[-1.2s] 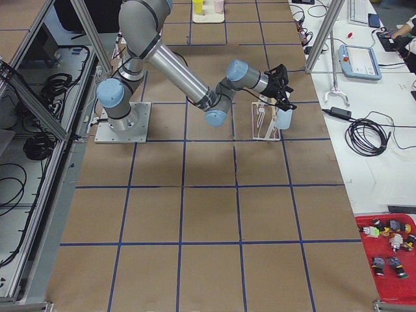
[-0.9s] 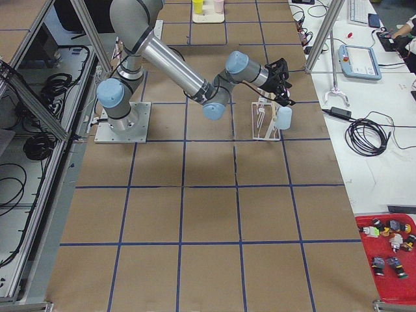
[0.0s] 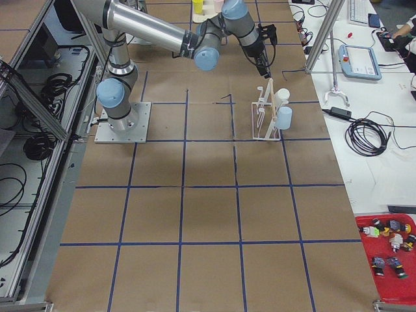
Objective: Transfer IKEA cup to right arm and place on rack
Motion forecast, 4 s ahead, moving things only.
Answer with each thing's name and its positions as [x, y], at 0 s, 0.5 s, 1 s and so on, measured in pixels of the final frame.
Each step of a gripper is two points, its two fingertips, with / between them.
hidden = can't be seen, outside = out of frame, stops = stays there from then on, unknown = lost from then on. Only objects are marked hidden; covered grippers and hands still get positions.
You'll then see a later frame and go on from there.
robot's right gripper: [265, 62]/[267, 77] [237, 47]/[237, 60] [222, 40]/[220, 53] [215, 35]/[212, 48] [217, 35]/[215, 48] [222, 35]/[220, 48] stops

